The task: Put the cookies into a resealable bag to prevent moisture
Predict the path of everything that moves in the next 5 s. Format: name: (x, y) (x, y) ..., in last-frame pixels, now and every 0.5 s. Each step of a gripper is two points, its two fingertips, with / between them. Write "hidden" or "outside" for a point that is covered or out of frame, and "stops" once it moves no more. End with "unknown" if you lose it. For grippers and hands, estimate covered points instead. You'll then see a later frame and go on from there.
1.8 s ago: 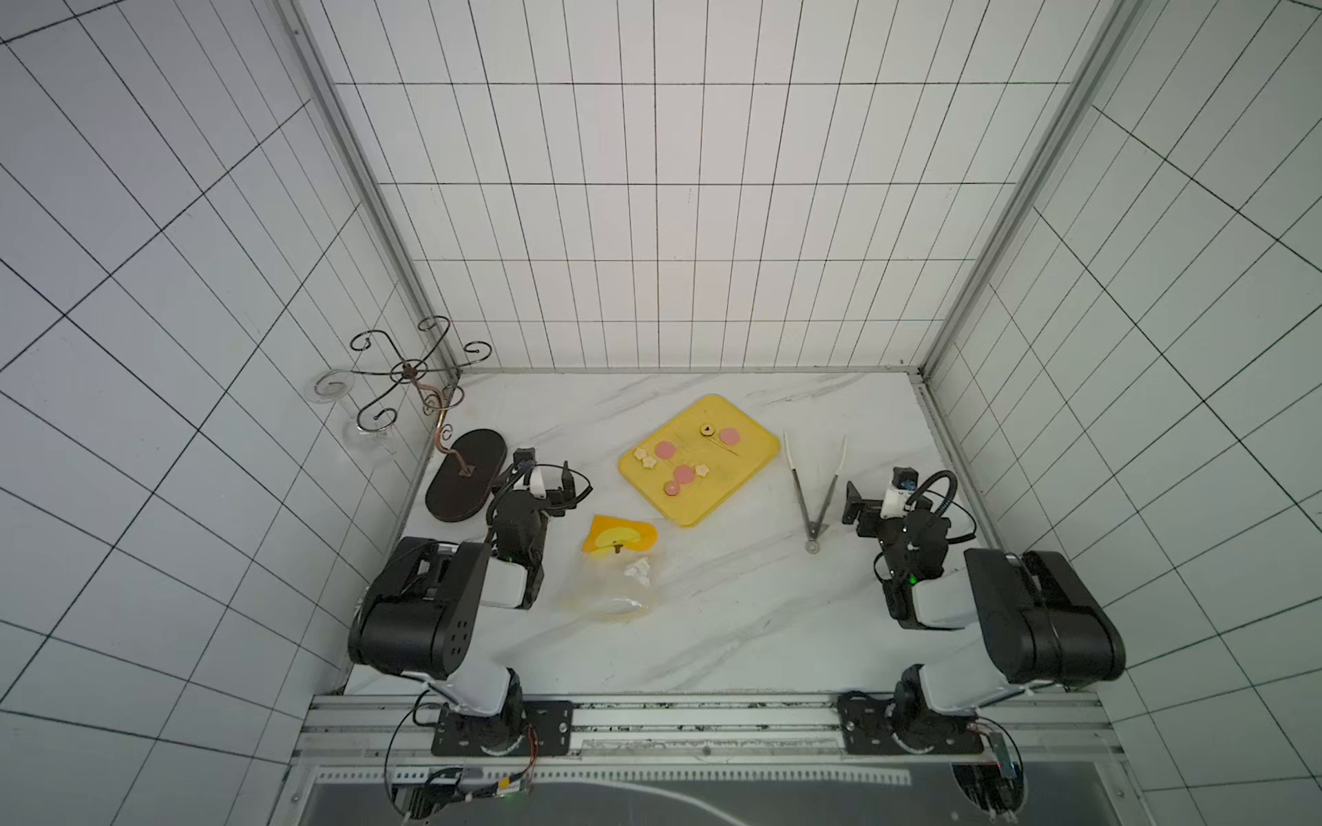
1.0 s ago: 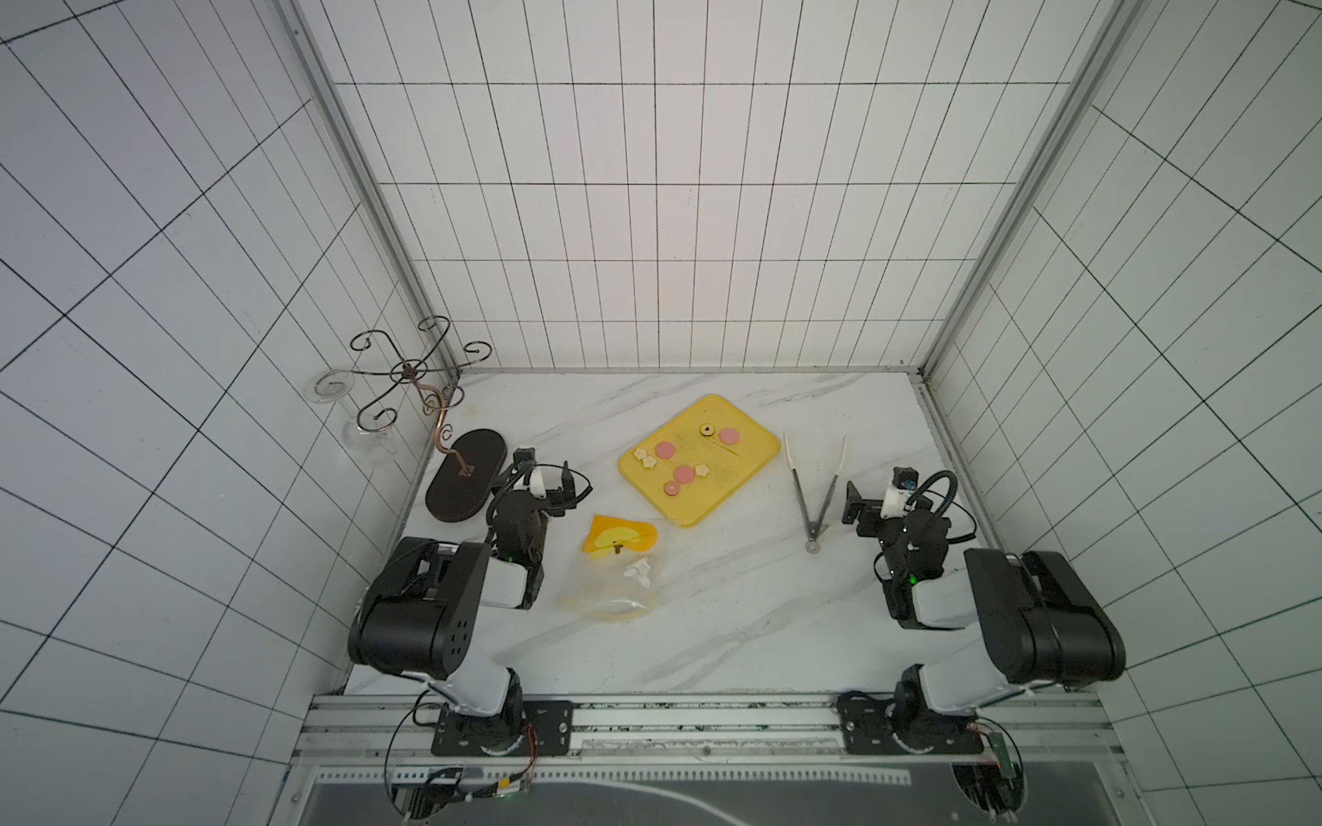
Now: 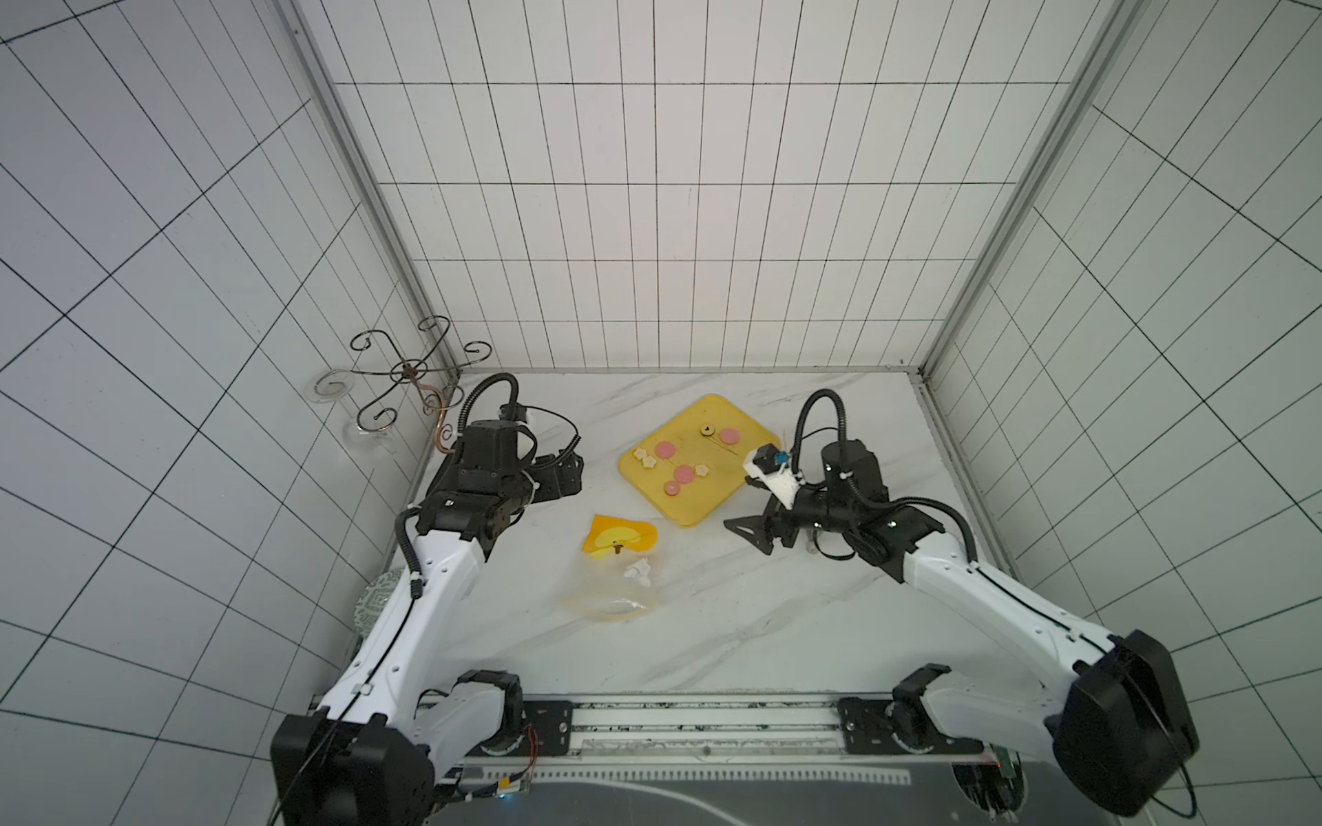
clear resealable bag with yellow print: (616, 568) (616, 568) (610, 571) (618, 544) (649, 487) (676, 460) (680, 454) (678, 446) (672, 456) (668, 465) (649, 481)
left gripper: (582, 479)/(574, 456) (582, 490)/(574, 467) (584, 495)/(575, 472) (578, 477)/(570, 454) (597, 449)/(593, 427) (659, 455)/(662, 434) (669, 460)/(669, 445) (665, 451)/(665, 443) (664, 459)/(664, 450) (649, 473)/(649, 464) (637, 482)/(638, 475)
right gripper: (725, 525)/(766, 549) (654, 594)/(695, 610) (631, 613)/(656, 621) (637, 566)/(647, 571) (657, 486)/(664, 491) (683, 453)/(687, 457) (689, 448)/(693, 452) (690, 446)/(693, 450) (683, 451)/(687, 456) (682, 456)/(686, 460) (694, 455)/(710, 477)

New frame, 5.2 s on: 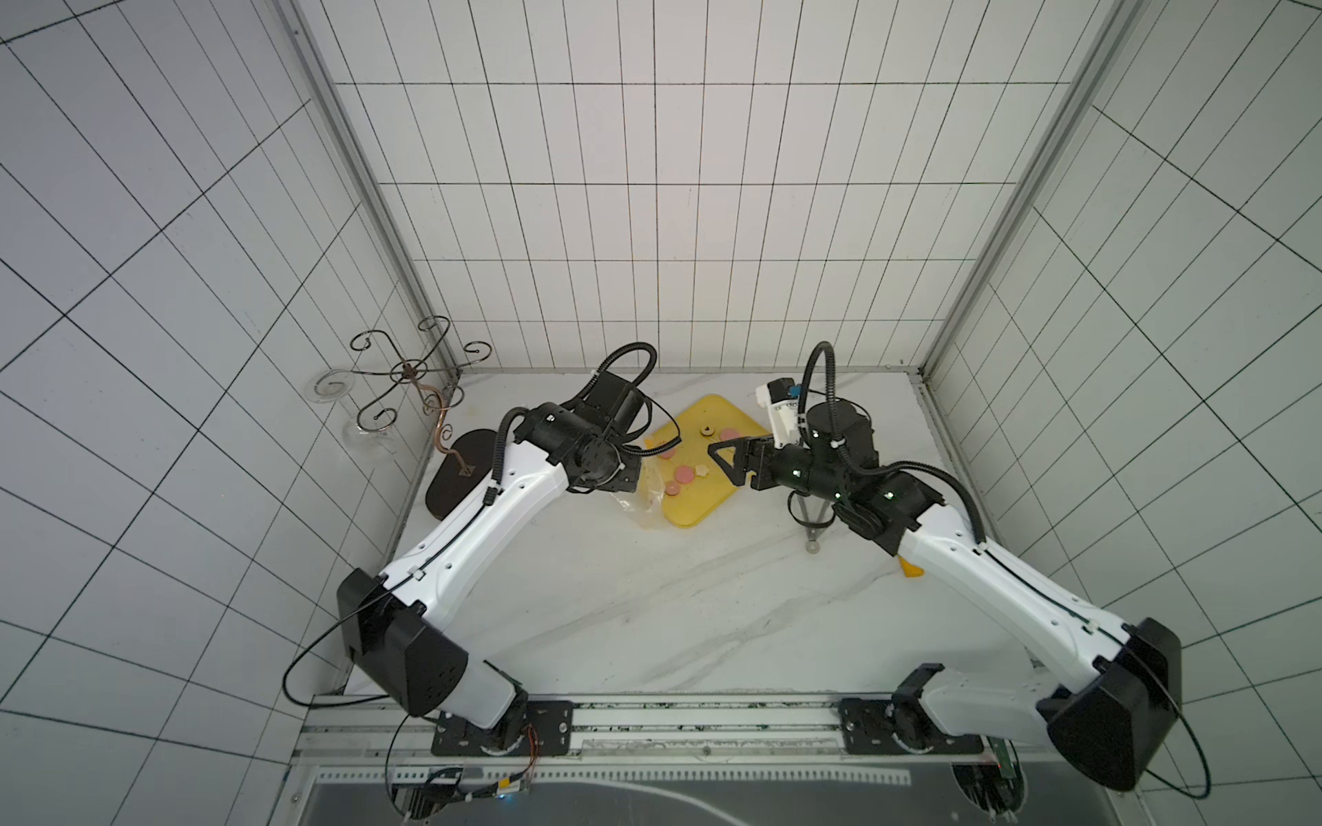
right gripper: (708, 448)/(733, 483) (744, 442)/(768, 477) (669, 479)/(702, 512) (661, 486)/(687, 510) (664, 480)/(671, 487) (665, 481)/(669, 485) (669, 479)/(673, 483) (740, 438)/(760, 481) (779, 491)/(818, 491) (789, 502)/(824, 502) (798, 499)/(829, 498)

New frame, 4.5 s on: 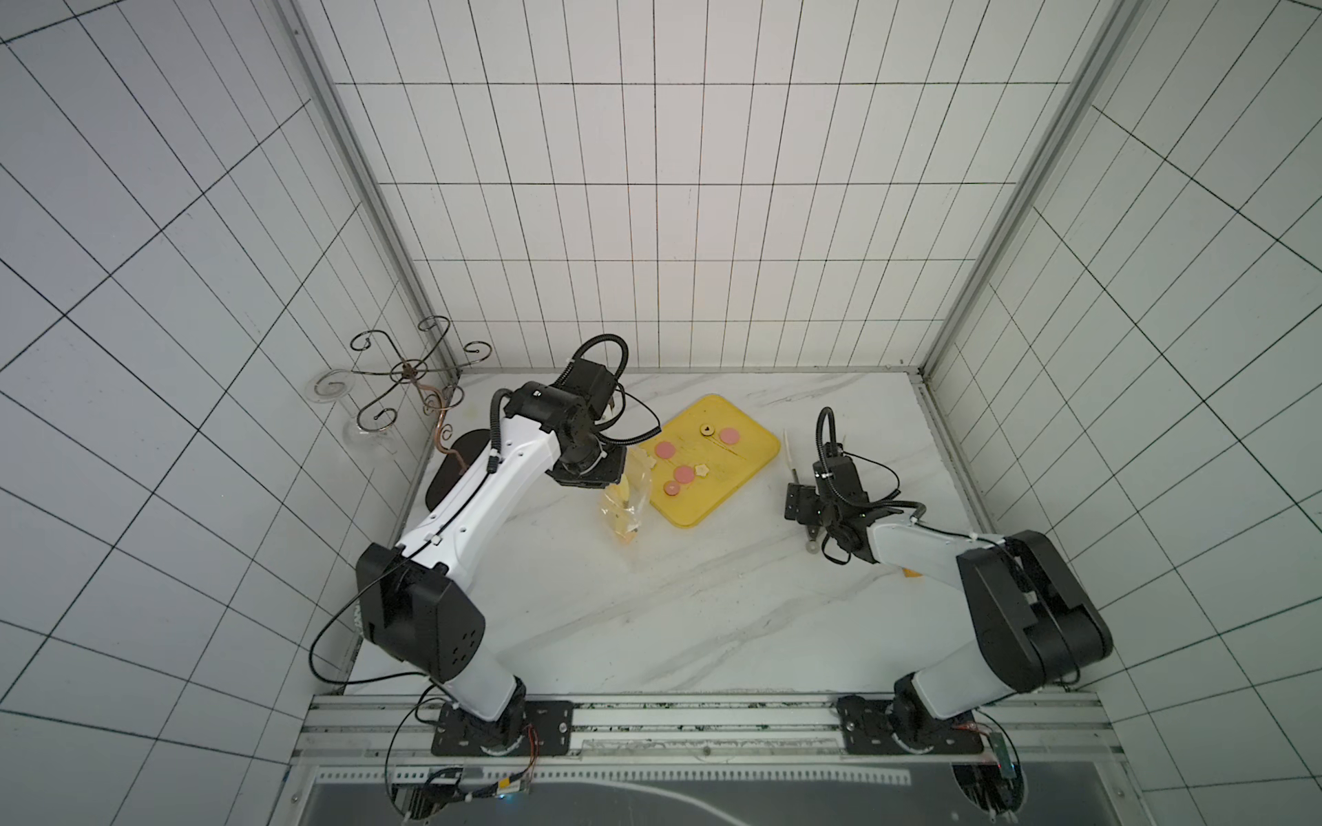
metal tongs with cream tips: (814, 494) (819, 488) (823, 482) (766, 498) (744, 502) (740, 485) (735, 487) (737, 487) (727, 473) (703, 488) (697, 494)
small yellow cookie: (702, 471) (702, 471) (702, 471) (702, 471) (702, 471) (702, 471) (700, 465) (700, 460) (683, 441) (652, 456) (638, 469)
right gripper: (789, 502)/(824, 502) (798, 499)/(829, 498) (806, 496)/(834, 494) (763, 514)/(785, 502) (742, 513)/(763, 497) (740, 498)/(758, 481) (735, 498)/(754, 483) (737, 498)/(752, 485) (730, 487)/(746, 473) (707, 503)/(722, 489) (700, 509)/(716, 494)

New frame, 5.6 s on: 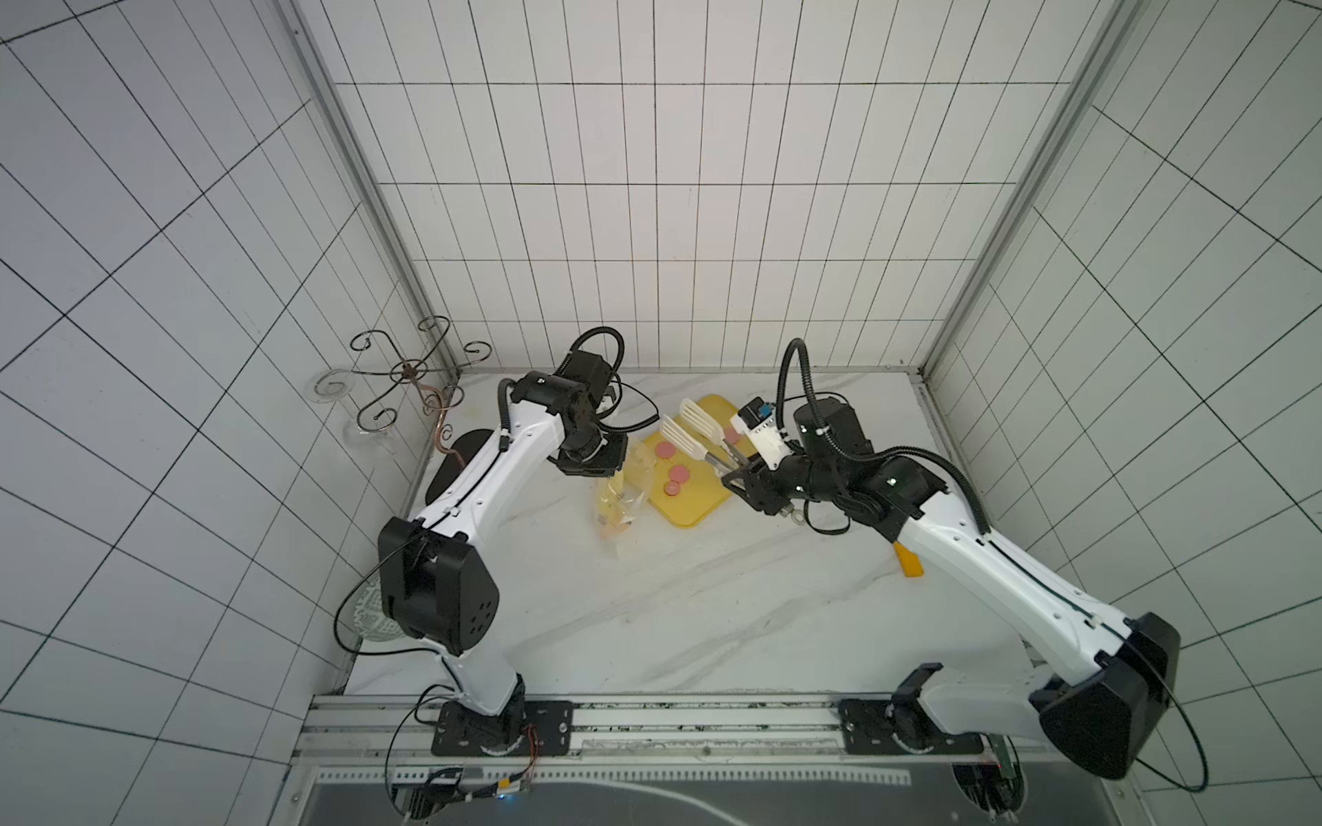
metal tongs with cream tips: (727, 463) (735, 469) (711, 508) (711, 514) (709, 512) (708, 512) (716, 487) (699, 490) (689, 498) (695, 482) (710, 469)
small pink sandwich cookie: (671, 487) (671, 487) (671, 487) (671, 487) (671, 487) (673, 484) (675, 452) (647, 451) (623, 492) hidden hidden
right gripper: (725, 481)/(750, 463) (735, 487)/(756, 471) (713, 522)/(733, 508) (711, 529)/(731, 514) (705, 527)/(725, 512) (706, 523)/(722, 512) (717, 502)/(733, 490) (701, 506)/(718, 492) (689, 516)/(709, 499) (694, 502)/(715, 483) (709, 489)/(730, 470)

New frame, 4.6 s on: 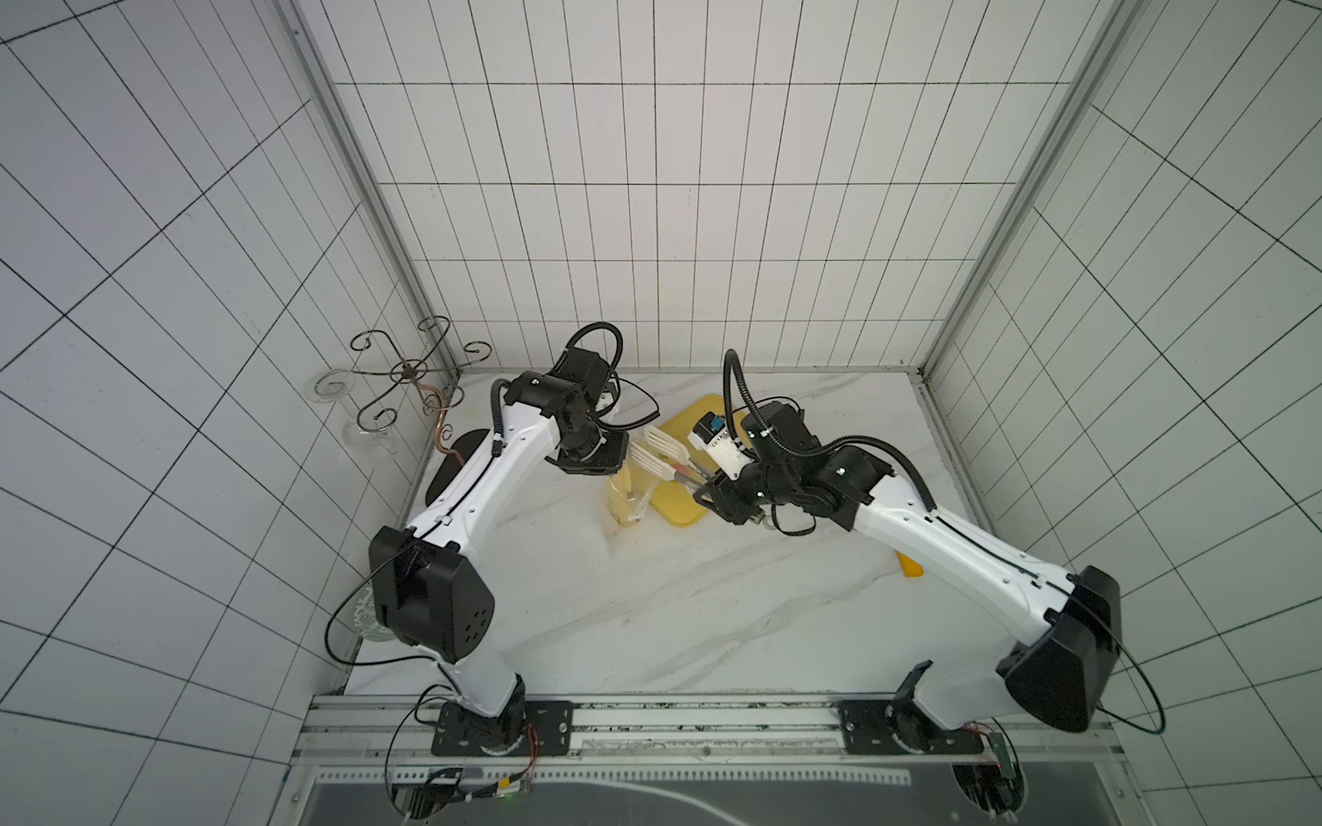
right gripper: (696, 496)/(717, 477) (714, 487)/(735, 468) (722, 487)/(742, 469) (715, 496)/(732, 480) (710, 496)/(726, 480) (710, 490)/(724, 477) (715, 481)/(730, 468) (716, 475)/(734, 459) (712, 487)/(729, 470) stops

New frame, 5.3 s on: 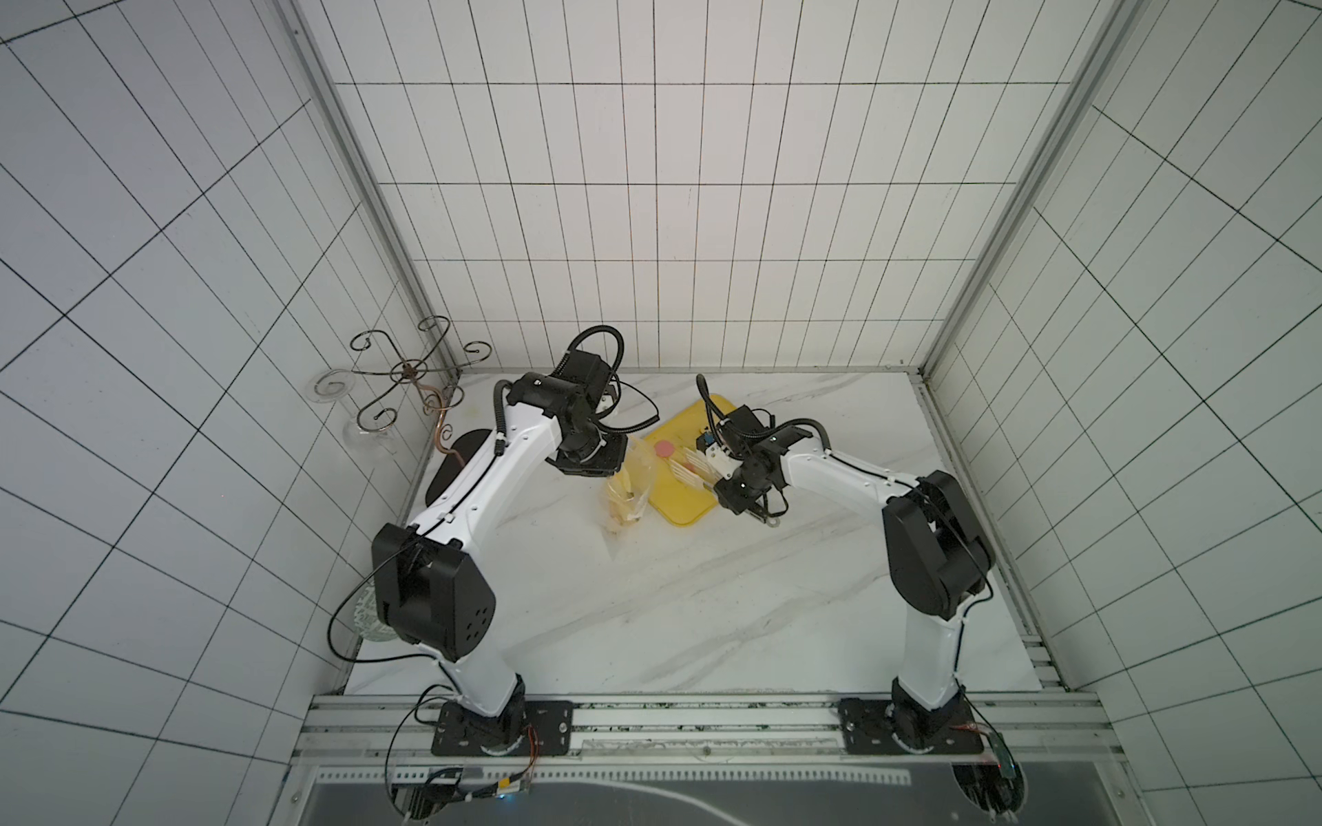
metal tongs with cream tips: (721, 485) (723, 477) (729, 446) (756, 438) (798, 427) (767, 443) (761, 462) (758, 468) (757, 462) (760, 453) (766, 444)
round pink cookie: (684, 465) (684, 456) (684, 419) (764, 370) stops
right gripper: (715, 489)/(729, 479) (719, 483)/(733, 471) (727, 463)/(744, 448) (751, 452)/(768, 438) (790, 437)/(809, 424) (761, 451)/(779, 437) (754, 467)/(773, 454) (752, 470)/(769, 459) (751, 465)/(767, 455) (753, 458)/(770, 447) (759, 450)/(776, 439)

